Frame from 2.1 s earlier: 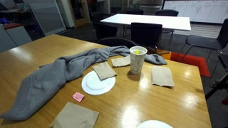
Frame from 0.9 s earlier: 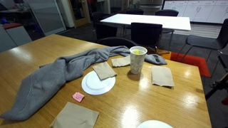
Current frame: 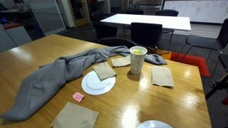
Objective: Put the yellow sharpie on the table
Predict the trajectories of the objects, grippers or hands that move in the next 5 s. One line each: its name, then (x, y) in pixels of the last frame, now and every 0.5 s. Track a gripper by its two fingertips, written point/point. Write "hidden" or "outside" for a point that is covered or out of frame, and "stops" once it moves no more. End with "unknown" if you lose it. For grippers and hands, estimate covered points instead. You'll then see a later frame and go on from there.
gripper: outside (169, 14)/(152, 17) (170, 21)/(151, 24) (170, 22)/(152, 25) (165, 29)/(150, 31) (155, 34)/(143, 36) (151, 38)/(141, 40) (146, 42)/(138, 44) (144, 46)/(138, 48) (143, 48)/(137, 50) (141, 50)/(136, 51)

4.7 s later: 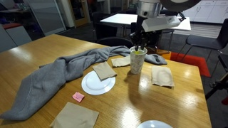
yellow sharpie highlighter: (136, 61) (136, 61) (136, 61) (136, 61) (136, 61) (140, 50) (144, 38) (150, 39) (156, 39) (162, 43) (168, 62)
gripper: (142, 49)/(136, 50) (140, 51)/(135, 52) (139, 52)/(134, 53) (139, 52)/(135, 53) (138, 52)/(135, 53) (140, 46)/(137, 47) (146, 28)/(142, 29) (146, 6)/(143, 7) (147, 10)/(146, 11) (162, 23)/(163, 24) (164, 48)/(166, 50)

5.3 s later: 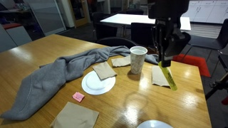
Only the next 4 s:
yellow sharpie highlighter: (168, 76) (160, 86) (159, 92) (158, 97) (156, 101) stops
gripper: (162, 63)/(165, 66) (154, 75)/(156, 79) (152, 84)/(154, 87) (150, 91)/(153, 94) (146, 92)/(150, 99) (135, 80)/(136, 97) (130, 60)/(124, 76) (136, 29)/(124, 42) (142, 20)/(129, 32)

